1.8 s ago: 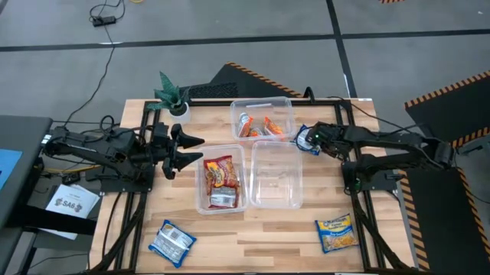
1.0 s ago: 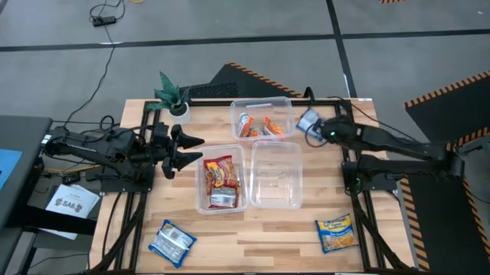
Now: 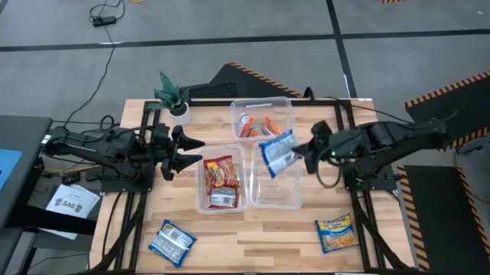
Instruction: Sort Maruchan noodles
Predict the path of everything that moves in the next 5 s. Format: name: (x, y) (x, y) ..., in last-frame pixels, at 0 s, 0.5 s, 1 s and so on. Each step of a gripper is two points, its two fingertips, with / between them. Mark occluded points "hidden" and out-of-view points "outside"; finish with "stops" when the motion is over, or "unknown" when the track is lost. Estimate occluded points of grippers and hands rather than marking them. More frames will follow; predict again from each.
blue Maruchan noodle packet: (280, 154) (282, 181) (275, 180) (274, 176) stops
robot's left gripper: (205, 144)/(202, 156) (205, 144)/(203, 156) (205, 144)/(203, 156) (205, 144)/(203, 156) (205, 145)/(204, 157) (205, 144)/(204, 156) (205, 142)/(204, 154) (190, 183)/(190, 192) (166, 231)/(168, 245) (169, 230)/(168, 245) (167, 237)/(167, 237)
robot's right gripper: (293, 148)/(293, 148) (295, 173)/(295, 173) (285, 173)/(285, 173) (282, 170)/(282, 168) (281, 173)/(284, 161) (296, 177)/(301, 162) (284, 160)/(288, 146) stops

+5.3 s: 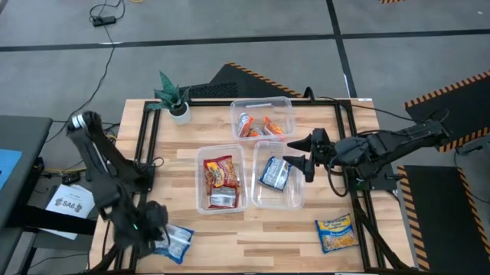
blue Maruchan noodle packet: (171, 242) (204, 191) (232, 149) (247, 150) (280, 175) (277, 182) (275, 186) stops
robot's left gripper: (164, 240)/(164, 240) (193, 214)/(193, 214) (219, 147)/(219, 147) (237, 150)/(237, 150) (279, 175)/(279, 175) (275, 165)/(278, 174) (244, 144)/(243, 161) (208, 143)/(205, 157) (204, 142)/(202, 155) stops
robot's right gripper: (283, 157)/(288, 144) (283, 157)/(288, 144) (282, 157)/(287, 144) (284, 152)/(288, 139) (293, 143)/(294, 129) (293, 143)/(294, 129) (293, 143)/(294, 129) (293, 143)/(294, 130) (293, 146)/(294, 132) stops

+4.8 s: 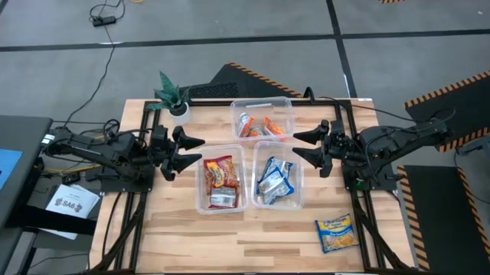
blue and yellow Maruchan noodle packet: (336, 233) (336, 233) (336, 233) (337, 233) (332, 238) (317, 253) (268, 196) (269, 173) (270, 164) stops
robot's left gripper: (204, 141)/(202, 155) (204, 142)/(202, 155) (204, 141)/(202, 154) (204, 139)/(202, 152) (204, 139)/(202, 151) (204, 139)/(202, 151) (204, 139)/(202, 151) (204, 139)/(202, 151) (204, 141)/(201, 154) (197, 153)/(192, 166) (177, 145)/(170, 158)
robot's right gripper: (293, 149)/(294, 135) (300, 172)/(301, 163) (328, 223)/(338, 213) (328, 230)/(340, 221) (336, 226)/(337, 225) (326, 252)/(326, 252) (271, 186)/(271, 186) (272, 164)/(272, 162) (281, 150)/(282, 140) (285, 143)/(286, 133) (279, 147)/(281, 136)

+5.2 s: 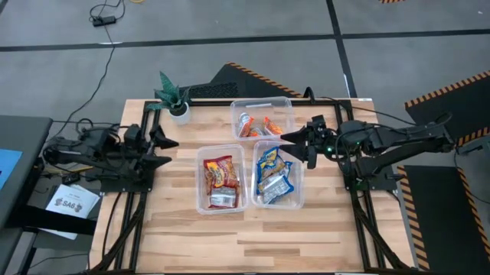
robot's left gripper: (179, 145)/(172, 159) (173, 144)/(166, 157) (174, 151)/(167, 162) (175, 149)/(175, 150) (184, 160)/(184, 160) (191, 175)/(191, 175) stops
robot's right gripper: (279, 146)/(281, 137) (279, 147)/(281, 137) (279, 147)/(281, 137) (279, 147)/(281, 137) (279, 146)/(281, 138) (279, 149)/(281, 141) (284, 154)/(285, 146) (305, 151)/(305, 151) (311, 156)/(311, 156) (306, 160)/(306, 160) (305, 165)/(304, 164)

